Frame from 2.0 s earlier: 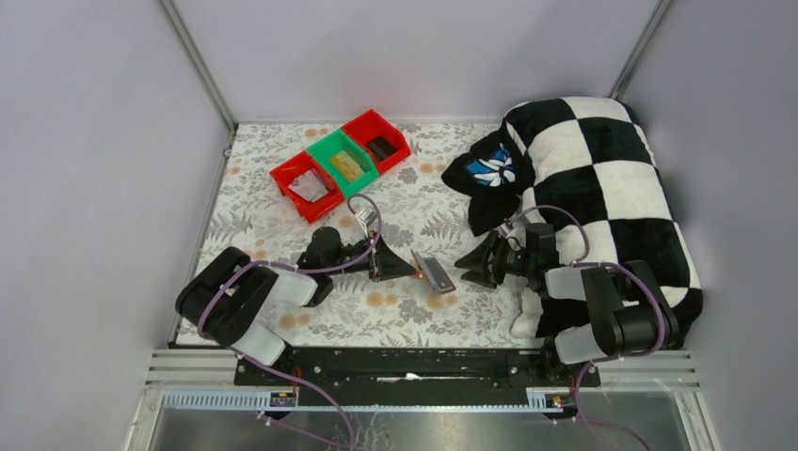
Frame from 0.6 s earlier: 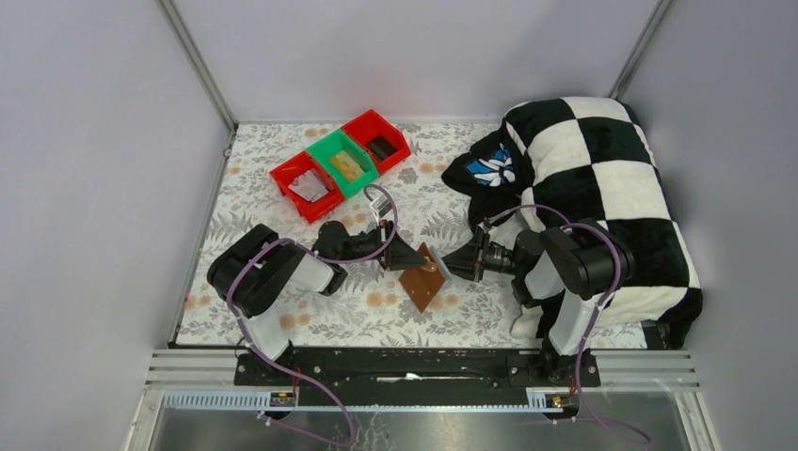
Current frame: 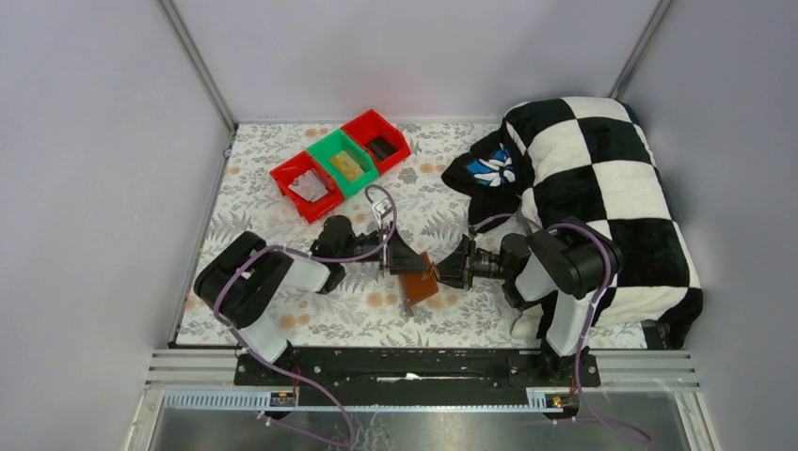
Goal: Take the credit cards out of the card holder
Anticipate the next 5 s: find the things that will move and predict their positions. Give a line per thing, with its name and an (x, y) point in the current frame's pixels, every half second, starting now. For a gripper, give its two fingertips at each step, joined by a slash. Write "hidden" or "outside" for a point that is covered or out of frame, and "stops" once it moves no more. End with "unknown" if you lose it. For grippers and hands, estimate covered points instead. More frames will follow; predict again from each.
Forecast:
brown card holder: (419, 282) (395, 277) (371, 274) (365, 273) (365, 273) (365, 273) (364, 274) stops
robot's left gripper: (426, 269)/(428, 264) (421, 261)/(428, 259) (415, 265)/(426, 263) (388, 246)/(409, 244) (370, 270)/(399, 277) (372, 268)/(391, 274) (366, 269)/(390, 277) (360, 272)/(387, 285) (362, 275)/(382, 286) (383, 275)/(383, 275) (373, 243)/(373, 243)
robot's right gripper: (427, 272)/(427, 276) (410, 276)/(410, 281) (402, 266)/(403, 271) (406, 263)/(411, 268) (434, 270)/(447, 274) (439, 274)/(452, 278) (440, 273)/(453, 278) (441, 275)/(454, 280) (441, 275)/(454, 280) (441, 276)/(454, 281) (432, 272)/(444, 277)

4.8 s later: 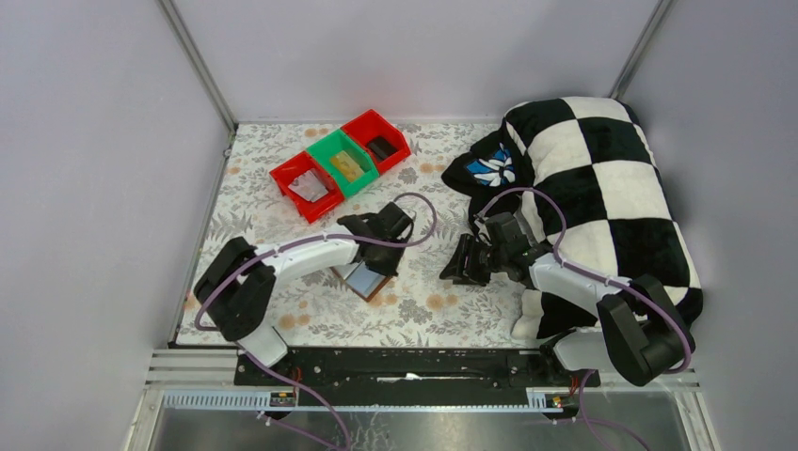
brown card holder: (359, 272) (359, 269) (359, 269) (377, 276) (387, 284) (391, 290) (387, 293) (378, 291) stops
robot's left gripper: (393, 274)/(393, 274) (355, 250)/(356, 250) (353, 267)/(354, 267) (388, 277)/(389, 277) (387, 274)/(391, 272) (384, 275)/(387, 274) (387, 275)/(390, 274) (372, 258)/(391, 253) (357, 255)/(376, 249) (358, 303)/(369, 298) (358, 313)/(366, 308)
robot's right gripper: (440, 275)/(453, 280) (418, 273)/(429, 279) (414, 272)/(424, 280) (420, 286)/(427, 293) (414, 292)/(422, 299) (401, 296)/(409, 302) (393, 290)/(400, 296) (385, 278)/(392, 284) (386, 268)/(395, 273) (386, 260)/(392, 261) (386, 262)/(392, 263)

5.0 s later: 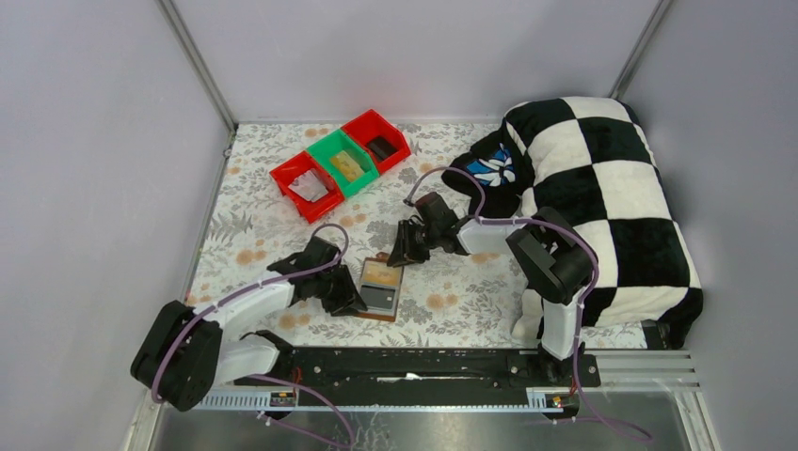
brown card holder: (380, 289) (399, 267) (400, 260) (404, 262) (409, 263) (411, 265) (411, 267) (411, 267) (413, 267) (417, 268) (420, 269)
black credit card: (377, 298) (393, 274) (394, 266) (396, 265) (399, 262) (401, 261) (401, 262) (401, 262) (404, 262) (408, 262) (411, 262)
robot's left gripper: (359, 312)/(366, 308) (373, 282)/(380, 279) (371, 260)/(381, 258) (378, 273)/(388, 269) (380, 275)/(389, 270) (385, 258)/(395, 255) (389, 261)/(398, 259) (392, 259)/(401, 258) (394, 257)/(404, 256) (397, 257)/(405, 256) (405, 256)/(407, 256)
robot's right gripper: (387, 263)/(393, 264) (421, 295)/(425, 295) (412, 251)/(420, 251) (406, 231)/(415, 231) (434, 253)/(441, 254) (432, 247)/(441, 249) (417, 255)/(424, 259) stops

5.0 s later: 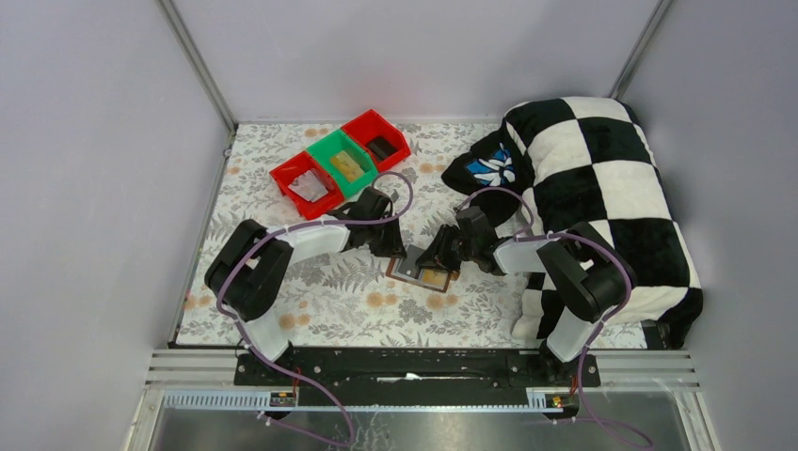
black credit card: (411, 262) (415, 262) (418, 263) (423, 266) (429, 271) (432, 273) (430, 270) (416, 260) (408, 255) (400, 231) (383, 166)
robot's left gripper: (405, 256)/(407, 256) (408, 255)/(408, 255) (410, 255)/(410, 255) (412, 256)/(412, 256) (412, 256)/(412, 256) (399, 261)/(404, 261) (379, 250)/(398, 247) (390, 273)/(405, 266) (401, 261)/(406, 258) (402, 251)/(402, 251) (378, 147)/(378, 147)
robot's right gripper: (417, 261)/(423, 265) (421, 264)/(423, 266) (425, 267)/(425, 267) (429, 271)/(429, 271) (435, 276)/(435, 276) (441, 279)/(441, 279) (438, 269)/(438, 269) (421, 257)/(421, 257) (414, 258)/(414, 258) (411, 257)/(417, 265) (424, 256)/(442, 261)

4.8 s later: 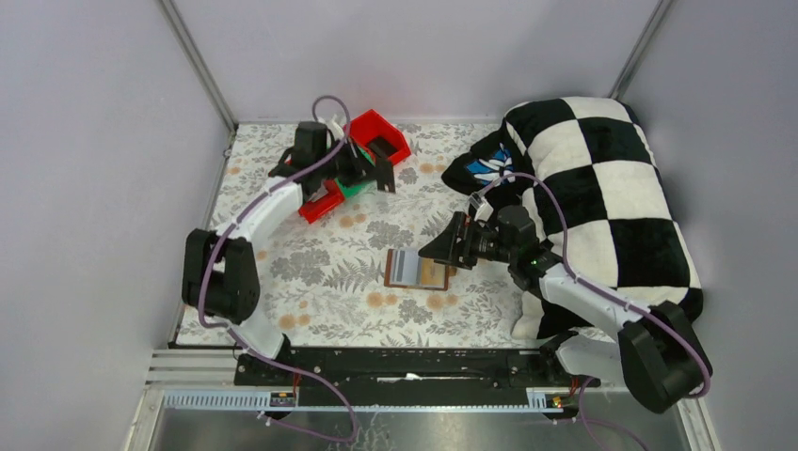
black credit card: (385, 176) (379, 146) (382, 141) (383, 141) (384, 142) hidden hidden (384, 142) stops
robot's left gripper: (384, 173)/(384, 173) (378, 138)/(378, 138) (380, 130)/(384, 125) (378, 132)/(383, 127) (393, 139)/(400, 134) (406, 220)/(414, 218) (410, 261)/(419, 258) (415, 268)/(423, 265) stops
robot's right gripper: (419, 252)/(434, 257) (430, 261)/(451, 268) (432, 263)/(454, 270) (432, 263)/(455, 271) (437, 262)/(461, 270) (434, 264)/(446, 268) stops

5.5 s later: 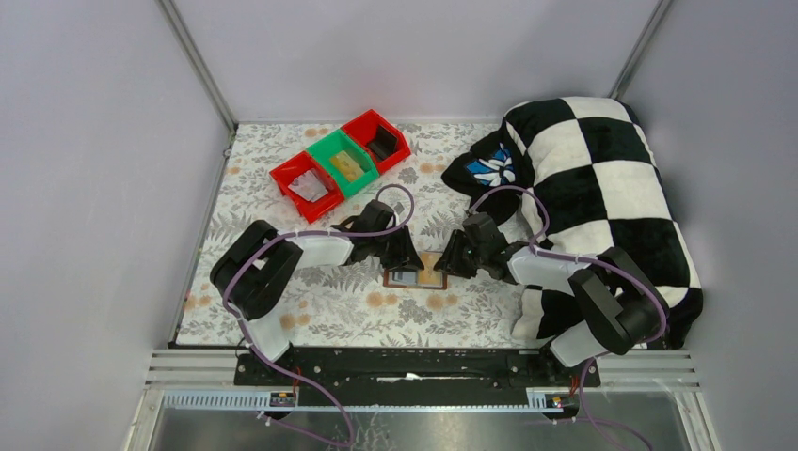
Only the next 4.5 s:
brown card holder: (415, 269) (413, 269) (413, 269) (413, 269) (411, 269) (408, 267) (404, 268) (399, 270) (397, 272) (394, 275)
robot's left gripper: (417, 269)/(424, 267) (417, 270)/(424, 268) (417, 270)/(424, 268) (417, 270)/(423, 268) (416, 269)/(419, 269) (413, 268)/(419, 266) (409, 268)/(413, 267) (403, 271)/(408, 269) (399, 273)/(403, 271) (397, 275)/(399, 274)
robot's right gripper: (435, 267)/(443, 269) (435, 264)/(444, 267) (433, 265)/(441, 267) (431, 265)/(439, 268) (428, 265)/(435, 267) (424, 263)/(431, 266) (420, 262)/(426, 265) (416, 262)/(421, 266) (413, 266)/(418, 269) (412, 268)/(417, 271)

